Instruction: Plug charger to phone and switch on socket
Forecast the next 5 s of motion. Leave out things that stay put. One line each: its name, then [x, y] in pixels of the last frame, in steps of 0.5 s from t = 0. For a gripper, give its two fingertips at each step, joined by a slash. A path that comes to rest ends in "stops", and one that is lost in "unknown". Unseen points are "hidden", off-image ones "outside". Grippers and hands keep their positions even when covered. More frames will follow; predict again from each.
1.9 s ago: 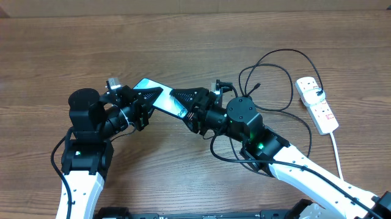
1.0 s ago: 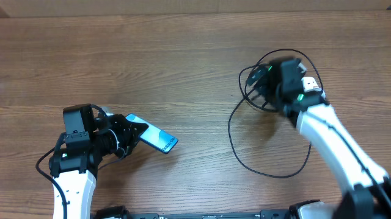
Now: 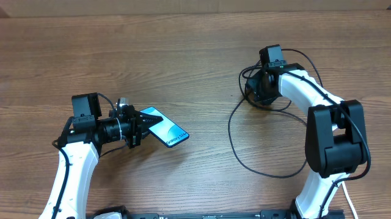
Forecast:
blue-screen smartphone: [164, 127] [164, 127] [164, 127] [164, 127] [162, 120] [159, 96] [159, 85] [163, 86] [169, 87] stops
black charging cable: [272, 108] [271, 108] [272, 108] [272, 108] [273, 108] [275, 110] [270, 114] [264, 115] stops
robot's left gripper: [161, 120]/[161, 119] [161, 120]/[161, 119] [161, 120]/[161, 119] [161, 120]/[161, 119] [160, 113]/[160, 113] [160, 81]/[160, 81] [161, 76]/[160, 76] [167, 77]/[167, 77] [174, 79]/[174, 79] stops
robot's right gripper: [250, 88]/[259, 97] [244, 94]/[249, 98] [258, 91]/[263, 96] [253, 95]/[257, 99] [260, 96]/[260, 96] [249, 100]/[249, 100] [211, 134]/[211, 134] [193, 138]/[193, 138] [191, 136]/[191, 136] [192, 135]/[192, 135] [205, 148]/[205, 148]

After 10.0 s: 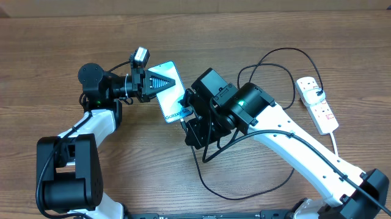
blue-screen smartphone: [170, 92] [170, 90] [170, 90] [171, 90] [171, 88] [169, 85] [169, 82] [178, 81] [194, 107] [180, 118] [179, 125]
robot's left gripper: [175, 83]/[175, 83] [175, 83]/[175, 82] [175, 81]/[175, 80] [178, 82]/[178, 81] [178, 83]/[178, 83] [177, 80]/[177, 80] [174, 74]/[174, 74] [183, 76]/[183, 76] [205, 104]/[206, 103] [180, 111]/[180, 111] [184, 121]/[185, 121]
robot's right gripper: [189, 142]/[189, 142] [188, 141]/[188, 141] [186, 129]/[186, 129] [185, 123]/[186, 122] [185, 132]/[195, 127] [186, 125]/[186, 124] [185, 117]/[186, 117] [191, 130]/[205, 122] [236, 100]/[265, 95] [235, 66]/[254, 65] [294, 69]/[301, 73]

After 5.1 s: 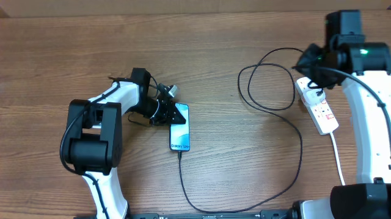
robot's left gripper: [183, 122]/[185, 122] [179, 121]/[189, 119] [175, 118]/[189, 115] [173, 117]/[188, 115] [170, 116]/[187, 113] [169, 115]/[187, 113] [169, 115]/[187, 112] [169, 115]/[187, 112] [169, 115]/[187, 112] [167, 115]/[187, 112] [144, 120]/[170, 117]
robot's right gripper: [301, 67]/[311, 74] [309, 63]/[320, 72] [326, 89]/[326, 89] [330, 103]/[330, 103] [325, 104]/[325, 104] [327, 102]/[327, 102] [327, 102]/[327, 102] [324, 103]/[324, 103] [324, 102]/[324, 102] [325, 107]/[325, 107] [360, 80]/[360, 80]

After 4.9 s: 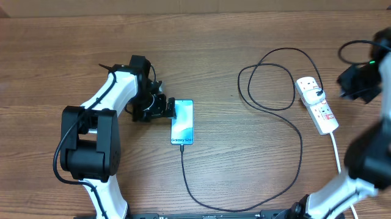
robot's left gripper: [150, 121]/[175, 117] [121, 79]/[157, 81] [67, 134]/[113, 131] [67, 160]/[113, 157] [55, 167]/[101, 156] [33, 218]/[80, 201] outside stops
robot's right gripper: [344, 96]/[344, 96] outside outside outside outside outside outside outside outside [371, 146]/outside [314, 112]/[323, 121]

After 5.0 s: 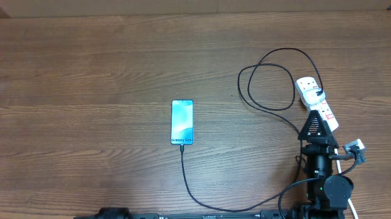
robot's left gripper: outside outside outside outside outside outside outside outside [64, 166]/[100, 152] [92, 130]/[124, 125] [102, 128]/[133, 126]
robot's right gripper: [314, 112]/[323, 121] [307, 116]/[318, 128] [307, 116]/[318, 128] [308, 116]/[321, 128] [290, 120]/[320, 124] stops

